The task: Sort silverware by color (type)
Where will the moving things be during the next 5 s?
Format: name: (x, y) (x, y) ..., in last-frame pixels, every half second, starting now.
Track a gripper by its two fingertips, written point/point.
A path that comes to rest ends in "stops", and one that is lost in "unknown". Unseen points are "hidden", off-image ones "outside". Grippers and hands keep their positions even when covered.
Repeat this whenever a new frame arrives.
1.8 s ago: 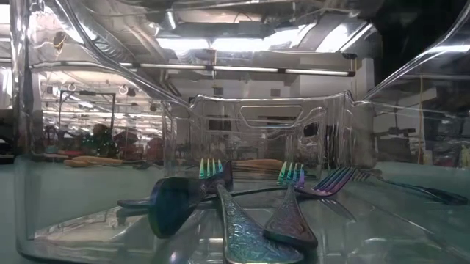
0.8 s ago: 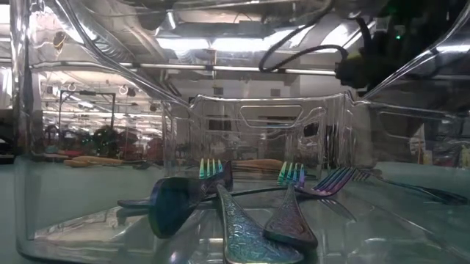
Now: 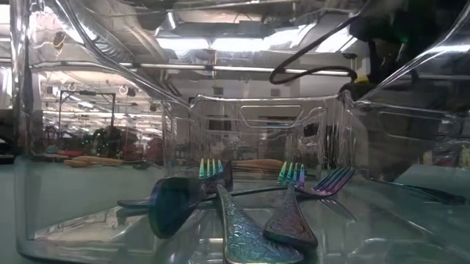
iridescent fork: (408, 188) (408, 188) (408, 188) (408, 188) (412, 159) (419, 112) (426, 65) hidden (292, 40) (277, 69) (275, 134)
robot's right gripper: (374, 175)/(386, 178) (365, 171)/(376, 174) (367, 184)/(379, 186) (368, 185)/(380, 187) (372, 186)/(375, 186) (375, 172)/(375, 173) (356, 94)/(356, 94) (301, 15)/(301, 15) (272, 47)/(272, 47) (274, 64)/(274, 64) (272, 60)/(277, 71)

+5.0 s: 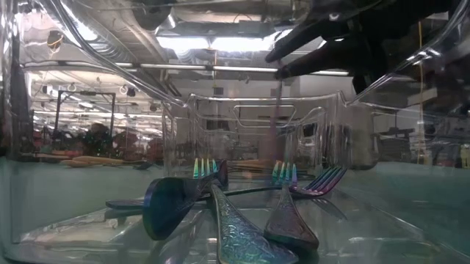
iridescent fork: (274, 128) (296, 214) (297, 220) stops
robot's left gripper: outside outside outside outside outside outside outside outside (219, 1)/outside (219, 1)/outside (222, 6)/outside
robot's right gripper: (272, 60)/(277, 71) (277, 47)/(282, 58) (322, 24)/(326, 35) (449, 44)/(453, 55) outside outside outside outside outside outside outside

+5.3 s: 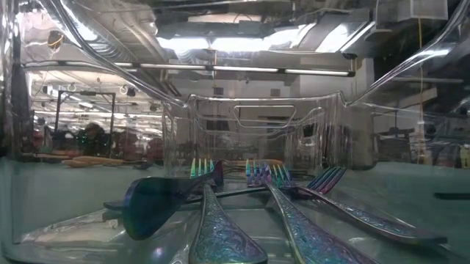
robot's left gripper: (228, 8)/outside (236, 6)/outside outside outside outside outside (246, 4)/outside (248, 12)/(251, 2) (248, 12)/(249, 10) (250, 8)/(250, 7) (250, 12)/(250, 12)
robot's right gripper: outside outside (454, 52)/(454, 52) (330, 30)/(330, 30) (286, 9)/(286, 9) (278, 16)/(278, 16) (275, 21)/(275, 21) (274, 22)/(274, 22) (274, 22)/(274, 22) (272, 18)/(265, 12) outside

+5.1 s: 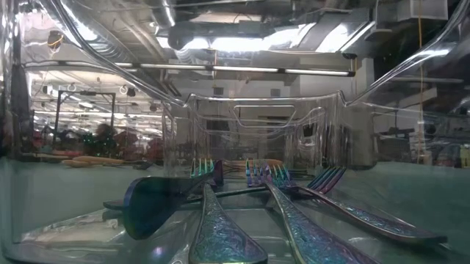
robot's left gripper: (250, 13)/(250, 13) (256, 10)/(256, 10) (249, 29)/(249, 29) (251, 18)/(251, 18) outside outside outside outside outside outside outside

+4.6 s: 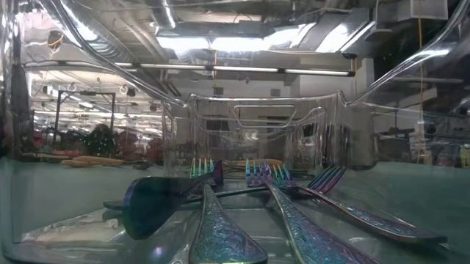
dark metal fork: hidden (269, 21) (256, 65) (253, 97) (252, 113) (256, 148) (258, 170) stops
robot's left gripper: outside (242, 12)/(246, 5) (232, 34)/(235, 24) outside outside outside outside outside outside outside outside
robot's right gripper: outside outside (244, 56)/(244, 56) (251, 108)/(251, 108) (252, 124)/(252, 124) (253, 127)/(252, 127) (253, 127)/(252, 126) (253, 127)/(252, 126) (254, 122)/(253, 122) (265, 84)/(264, 85) (286, 47)/(284, 49)

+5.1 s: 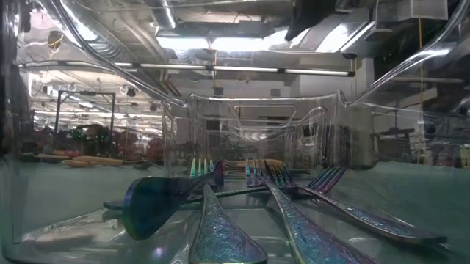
robot's left gripper: outside (94, 71)/(94, 71) (141, 11)/(141, 11) (179, 11)/(180, 10) outside outside outside outside outside outside outside
robot's right gripper: (291, 41)/(289, 43) (299, 26)/(297, 29) outside outside outside/(268, 3) outside outside outside outside outside outside

